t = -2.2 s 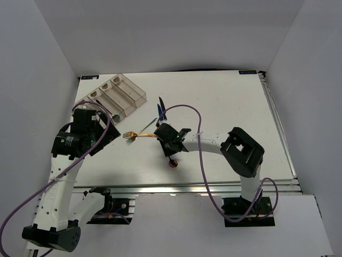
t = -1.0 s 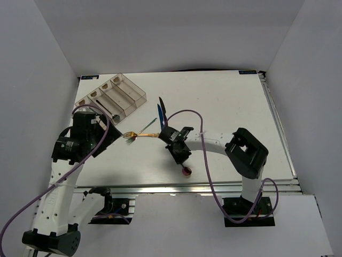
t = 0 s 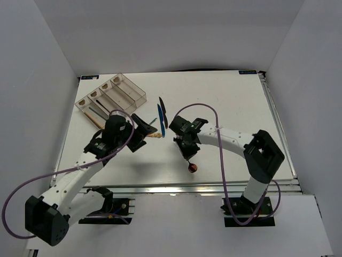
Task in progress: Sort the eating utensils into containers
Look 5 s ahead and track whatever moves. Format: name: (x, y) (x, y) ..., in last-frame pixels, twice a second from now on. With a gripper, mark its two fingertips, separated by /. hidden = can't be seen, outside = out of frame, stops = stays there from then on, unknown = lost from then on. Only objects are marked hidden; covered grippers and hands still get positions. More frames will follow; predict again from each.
iridescent spoon: (186, 155) (177, 147) (175, 144) (123, 106) (107, 109) stops
robot's left gripper: (146, 141)/(156, 129) (165, 142)/(175, 131) (171, 131)/(171, 131) (109, 92)/(109, 92) (97, 100)/(97, 100) (93, 102)/(97, 98) (90, 99)/(100, 88) (86, 125)/(100, 111) (90, 147)/(104, 134) (92, 148)/(108, 136) (109, 145)/(123, 132)
robot's right gripper: (187, 158)/(187, 158) (178, 151)/(178, 151) (173, 149)/(179, 147) (184, 137)/(200, 134) (188, 143)/(204, 139) (186, 144)/(202, 140) (180, 143)/(195, 139) (150, 138)/(160, 130) (146, 139)/(154, 129) (148, 138)/(149, 137) (147, 146)/(147, 146)

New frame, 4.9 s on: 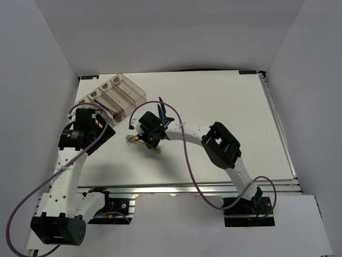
gold fork: (143, 143) (136, 133) (136, 133) (130, 105) (122, 98) (120, 96) (121, 99) stops
iridescent fork: (141, 132) (141, 132) (141, 132) (141, 132) (141, 132) (141, 132) (141, 132) (142, 132) (143, 133) (143, 138) (135, 98)
robot's left gripper: (97, 147)/(112, 134) (126, 137)/(135, 125) (133, 125)/(133, 125) (123, 100)/(124, 100) (107, 92)/(107, 92) (110, 94)/(117, 86) (123, 97)/(139, 93) (131, 122)/(146, 124) (141, 130)/(144, 130) (143, 141)/(143, 141) (143, 119)/(143, 119)
robot's right gripper: (149, 146)/(149, 146) (139, 135)/(139, 135) (139, 136)/(139, 136) (154, 120)/(168, 117) (183, 128)/(198, 126) (184, 133)/(199, 130) (185, 133)/(200, 129) (188, 139)/(203, 135) stops

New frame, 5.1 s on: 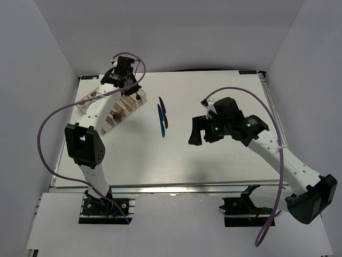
iridescent fork: (133, 89) (121, 91) (118, 96) (116, 101) stops
robot's left gripper: (135, 91)/(135, 91) (120, 93)/(120, 93) (119, 100)/(124, 96) (130, 100)/(144, 92) (155, 124)/(166, 121) (157, 130)/(166, 128) (159, 129)/(166, 128) (159, 131)/(165, 130) (158, 131)/(163, 130) (159, 131)/(162, 130) (155, 133)/(157, 133)
robot's right gripper: (189, 141)/(204, 137) (190, 137)/(205, 132) (188, 134)/(203, 130) (189, 129)/(205, 127) (195, 138)/(211, 137) (194, 139)/(210, 138) (194, 142)/(210, 140) stops

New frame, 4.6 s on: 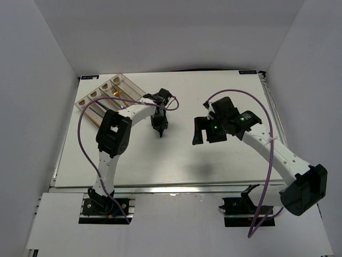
robot's left gripper: (159, 131)/(162, 131) (154, 133)/(157, 133) (154, 131)/(157, 131) (155, 133)/(157, 133) (156, 136)/(161, 135) (148, 126)/(165, 123) (150, 135)/(159, 134) (153, 137)/(160, 136) (150, 137)/(165, 136) (93, 124)/(107, 111) (95, 149)/(110, 136)
robot's right gripper: (193, 143)/(209, 141) (192, 142)/(207, 140) (192, 142)/(207, 140) (192, 142)/(207, 140) (190, 140)/(205, 138) (187, 134)/(203, 134) (192, 135)/(207, 134) (194, 135)/(210, 134) (193, 137)/(209, 136) (167, 134)/(183, 135) (150, 135)/(160, 135)

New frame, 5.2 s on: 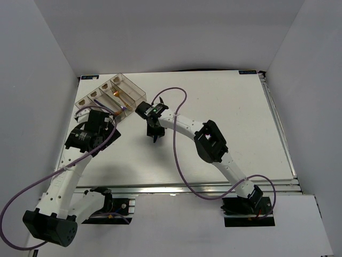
blue knife: (157, 126) (158, 126) (157, 126) (157, 126) (157, 126) (158, 127) (164, 131) (170, 138) (172, 139) (171, 139) (171, 142)
robot's left gripper: (99, 148)/(115, 136) (108, 143)/(125, 133) (112, 143)/(128, 133) (113, 143)/(129, 133) (114, 144)/(130, 134) (115, 143)/(131, 133) (125, 143)/(139, 133) (139, 141)/(150, 131) (151, 143)/(161, 133) (158, 144)/(167, 133) (165, 148)/(172, 138)
robot's right gripper: (154, 136)/(160, 136) (158, 139)/(163, 139) (157, 137)/(162, 136) (158, 135)/(162, 135) (160, 136)/(164, 135) (161, 136)/(164, 135) (168, 139)/(170, 138) (176, 148)/(179, 148) (176, 146)/(178, 145) (174, 146)/(176, 145) (174, 150)/(176, 149)

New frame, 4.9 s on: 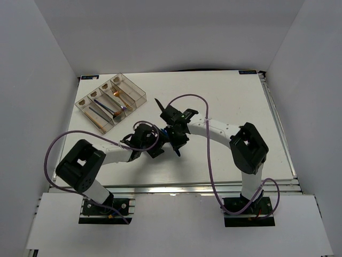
blue knife: (171, 141) (168, 146) (157, 120) (133, 96) (128, 88) (131, 89) (133, 92) stops
black knife: (164, 112) (164, 112) (164, 112) (164, 112) (164, 112) (164, 112) (164, 112) (164, 112) (165, 111) (164, 111) (174, 124)
robot's left gripper: (164, 150)/(172, 140) (170, 143)/(170, 143) (160, 118)/(160, 117) (122, 87)/(123, 86) (128, 85)/(128, 84) (124, 86)/(128, 78) (115, 76)/(123, 63) (88, 124)/(103, 112) (92, 138)/(109, 129) (94, 136)/(111, 127) (111, 134)/(127, 124)
robot's right gripper: (174, 149)/(176, 148) (171, 153)/(173, 152) (171, 136)/(188, 134) (192, 136)/(209, 134) (196, 143)/(213, 141) (195, 142)/(211, 141) (184, 134)/(201, 131) (163, 122)/(176, 117) (169, 121)/(174, 119) (170, 119)/(170, 119) (178, 129)/(179, 129)

